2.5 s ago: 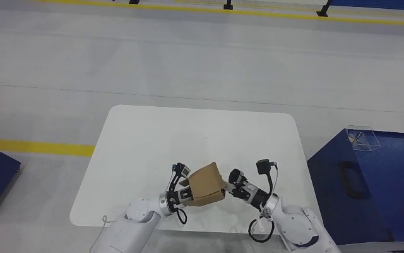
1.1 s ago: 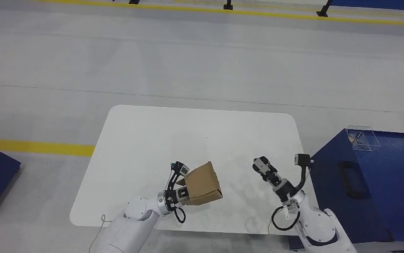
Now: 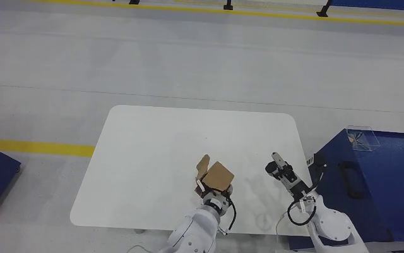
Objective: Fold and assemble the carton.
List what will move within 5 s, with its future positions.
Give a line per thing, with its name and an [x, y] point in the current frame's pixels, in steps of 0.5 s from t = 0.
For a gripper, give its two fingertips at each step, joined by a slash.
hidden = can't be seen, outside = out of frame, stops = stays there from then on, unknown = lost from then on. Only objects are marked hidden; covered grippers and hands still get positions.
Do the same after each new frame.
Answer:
brown cardboard carton: [214, 177] [206, 179] [197, 180] [189, 182] stops
robot's left gripper: [226, 185]/[226, 185] [202, 189]/[202, 189] [214, 181]/[188, 168] [211, 170]/[184, 141] [211, 170]/[186, 140] [173, 186]/[180, 151] [171, 209]/[185, 177] [166, 211]/[179, 178] [165, 211]/[179, 178] [166, 210]/[179, 177] [171, 208]/[182, 185]
robot's right gripper: [274, 153]/[269, 164] [274, 153]/[269, 164] [274, 153]/[269, 164] [274, 153]/[269, 164] [274, 153]/[269, 164] [231, 155]/[252, 154] [198, 156]/[230, 148] [193, 167]/[223, 157] [193, 167]/[223, 158] [193, 166]/[223, 156] [192, 174]/[222, 162]

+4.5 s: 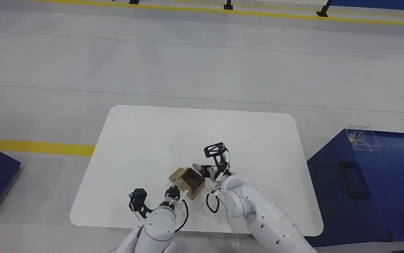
brown cardboard carton: [189, 182] [188, 182] [188, 182] [188, 182] [188, 182] [185, 180] [181, 176] stops
robot's left gripper: [166, 210]/[179, 177] [171, 208]/[182, 185] [172, 205]/[184, 177] [175, 202]/[187, 178] [173, 199]/[182, 169] [178, 199]/[183, 168] [178, 199]/[183, 168] [180, 197]/[182, 167] [179, 192]/[175, 169] [174, 192]/[163, 174] [171, 187]/[158, 170]
robot's right gripper: [193, 166]/[223, 156] [192, 174]/[222, 162] [192, 175]/[221, 163] [193, 176]/[222, 163] [203, 178]/[231, 166] [201, 190]/[228, 174] [195, 171]/[223, 159] [199, 158]/[228, 151] [200, 153]/[229, 146] [186, 158]/[218, 148] [181, 165]/[211, 152]

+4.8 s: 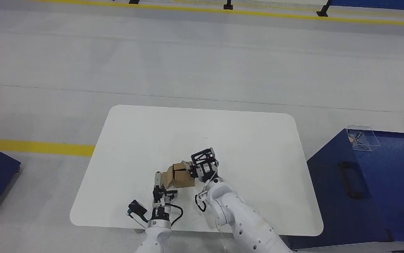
brown cardboard carton: [180, 175] [180, 175] [179, 175] [178, 175] [176, 173] [182, 172] [190, 173] [196, 175] [195, 175] [187, 176] [188, 178]
robot's left gripper: [171, 188]/[157, 172] [173, 186]/[160, 169] [170, 186]/[155, 168] [162, 182]/[145, 166] [157, 176]/[139, 165] [164, 171]/[149, 162] [178, 175]/[167, 160] [181, 177]/[167, 170] [180, 178]/[169, 168] [191, 190]/[185, 181] [174, 187]/[180, 171]
robot's right gripper: [182, 163]/[212, 151] [181, 168]/[211, 154] [180, 167]/[210, 153] [181, 167]/[210, 153] [181, 168]/[211, 154] [187, 162]/[217, 150] [205, 155]/[236, 149] [207, 153]/[237, 148] [201, 166]/[230, 156] [195, 163]/[223, 151] [195, 160]/[225, 149]

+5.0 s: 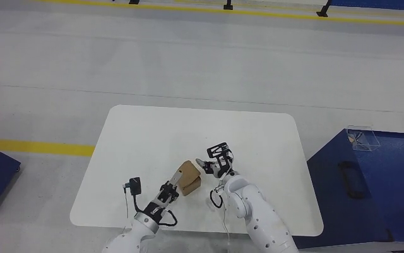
robot's left gripper: [174, 187]/[180, 171] [171, 188]/[182, 171] [172, 188]/[180, 173] [174, 188]/[182, 174] [180, 187]/[186, 176] [181, 188]/[187, 177] [182, 189]/[189, 177] stops
robot's right gripper: [195, 160]/[225, 149] [191, 164]/[220, 152] [190, 169]/[218, 155] [193, 164]/[223, 151] [194, 165]/[223, 152] [192, 169]/[220, 155] [193, 168]/[222, 154] [194, 167]/[222, 154] [192, 170]/[220, 156] [195, 167]/[223, 154] [192, 171]/[219, 156]

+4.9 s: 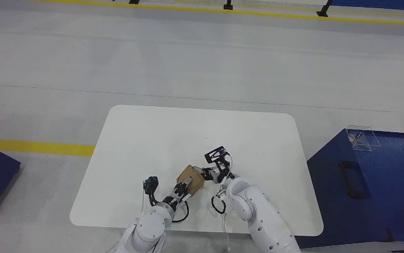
brown cardboard carton: [191, 180] [191, 180] [191, 180] [191, 181] [189, 181] [187, 182] [192, 181] [194, 184] [186, 190] stops
robot's left gripper: [183, 189]/[191, 176] [180, 190]/[191, 173] [169, 177]/[189, 169] [167, 171]/[200, 188] [168, 177]/[196, 198] [172, 177]/[198, 196] [180, 179]/[195, 189] [189, 192]/[198, 187] [163, 187]/[178, 173] [179, 176]/[199, 182] [190, 181]/[191, 181]
robot's right gripper: [193, 169]/[220, 154] [192, 172]/[220, 157] [199, 164]/[228, 152] [191, 166]/[218, 152] [189, 162]/[217, 148] [189, 163]/[217, 148] [202, 148]/[231, 140] [215, 142]/[244, 139] stops

